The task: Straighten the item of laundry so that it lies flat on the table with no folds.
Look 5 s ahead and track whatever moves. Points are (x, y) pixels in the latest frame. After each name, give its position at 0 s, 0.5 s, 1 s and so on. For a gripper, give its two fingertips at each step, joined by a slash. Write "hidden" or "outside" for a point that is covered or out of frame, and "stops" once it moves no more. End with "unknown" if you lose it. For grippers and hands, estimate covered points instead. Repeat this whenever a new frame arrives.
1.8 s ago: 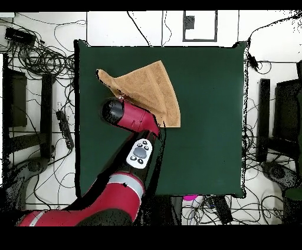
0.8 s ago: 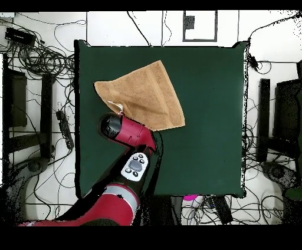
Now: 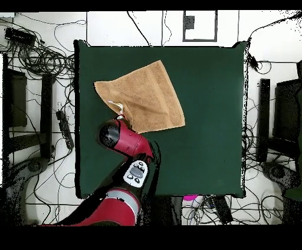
gripper: (129, 124)/(129, 124) (129, 124)/(129, 124) (125, 127)/(125, 127) (126, 128)/(126, 128) (131, 120)/(131, 120) (132, 117)/(132, 117) (131, 118)/(131, 118) (131, 118)/(131, 118) (131, 118)/(131, 118) (131, 118)/(132, 119) (128, 114)/(133, 121)

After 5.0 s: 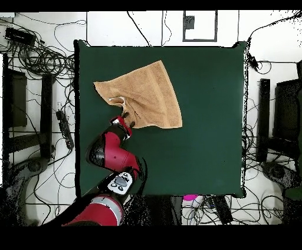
gripper: (128, 114)/(133, 121) (128, 114)/(133, 121) (127, 122)/(131, 129) (122, 142)/(124, 150) (136, 135)/(139, 145) (149, 118)/(155, 128) (152, 92)/(159, 101) (153, 71)/(160, 80) (153, 65)/(160, 73) (150, 73)/(156, 80) (153, 82)/(159, 88)

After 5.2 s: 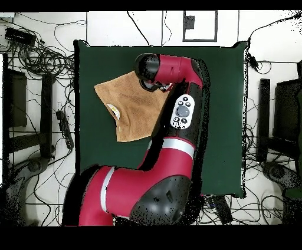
gripper: (162, 81)/(168, 88) (176, 83)/(182, 89) (174, 82)/(180, 88) (169, 71)/(176, 78) (167, 72)/(173, 79) (164, 85)/(170, 92) (163, 91)/(169, 97) (165, 90)/(171, 97) (169, 91)/(175, 97) stops

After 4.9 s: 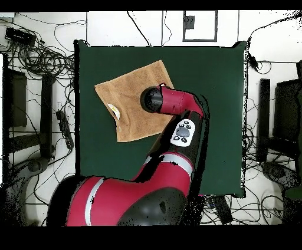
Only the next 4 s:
tan towel: (141, 101) (142, 101) (143, 101) (144, 101) (145, 101) (146, 101) (148, 100) (151, 99) (151, 99)
gripper: (171, 90)/(176, 96) (171, 90)/(176, 96) (172, 89)/(178, 96) (175, 88)/(181, 95) (176, 88)/(182, 95) (177, 88)/(182, 95) (180, 88)/(186, 95) (185, 87)/(191, 94) (185, 89)/(190, 96)

